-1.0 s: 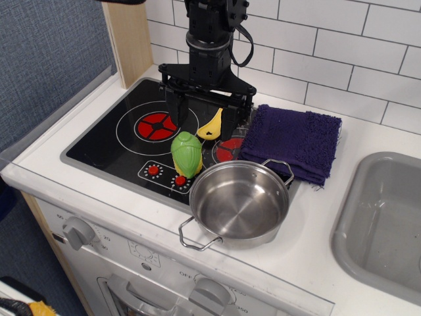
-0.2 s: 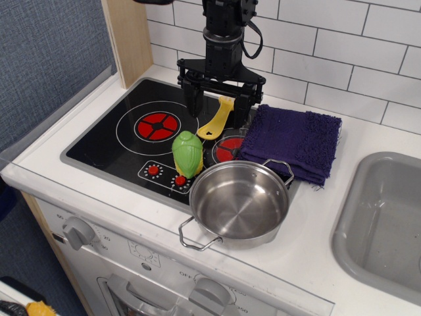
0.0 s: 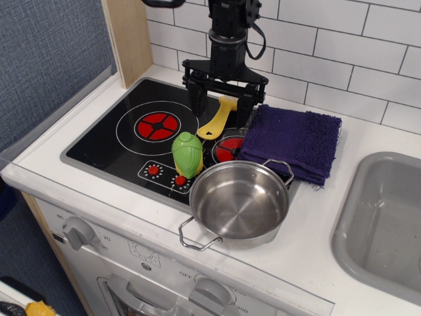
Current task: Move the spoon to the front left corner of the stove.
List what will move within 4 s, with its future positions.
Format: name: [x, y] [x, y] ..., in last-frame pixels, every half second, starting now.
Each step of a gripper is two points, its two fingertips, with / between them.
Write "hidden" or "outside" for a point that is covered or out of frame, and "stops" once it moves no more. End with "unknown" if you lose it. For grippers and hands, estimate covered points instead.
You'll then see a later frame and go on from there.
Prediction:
yellow plastic spoon: [218, 116] [221, 114] [219, 113] [184, 106] [132, 109] [81, 136] [65, 143] [59, 146] [63, 157]
black robot gripper: [197, 117]/[241, 128] [198, 116]/[239, 126] [209, 117]/[230, 122] [175, 110]/[194, 114] [123, 112]/[143, 115] [74, 137]/[93, 142] [58, 142]/[81, 152] [50, 144]/[79, 158] [41, 147]/[79, 163]

